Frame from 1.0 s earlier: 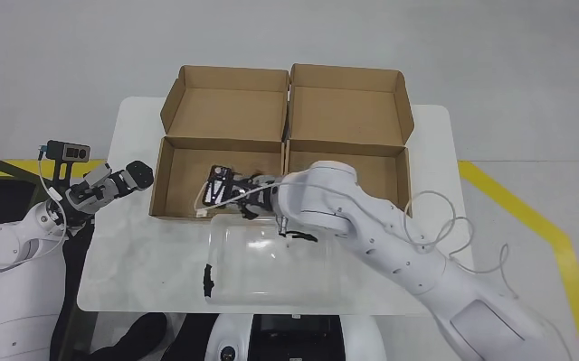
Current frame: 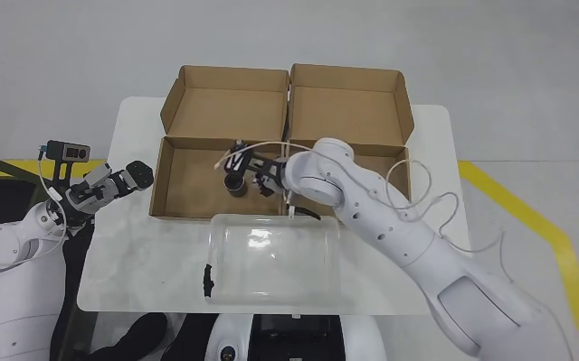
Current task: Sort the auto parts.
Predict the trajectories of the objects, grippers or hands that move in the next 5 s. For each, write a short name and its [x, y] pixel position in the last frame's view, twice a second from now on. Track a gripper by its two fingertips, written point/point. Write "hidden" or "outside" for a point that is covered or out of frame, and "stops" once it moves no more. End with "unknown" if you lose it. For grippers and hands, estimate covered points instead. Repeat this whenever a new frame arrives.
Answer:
robot's right gripper: [254, 185]/[260, 170] [253, 189]/[259, 175] [252, 195]/[262, 175] [240, 203]/[255, 167] [235, 201]/[258, 153] [266, 195]/[299, 138] [325, 198]/[367, 146] [381, 210]/[433, 162] [415, 219]/[474, 173] stops

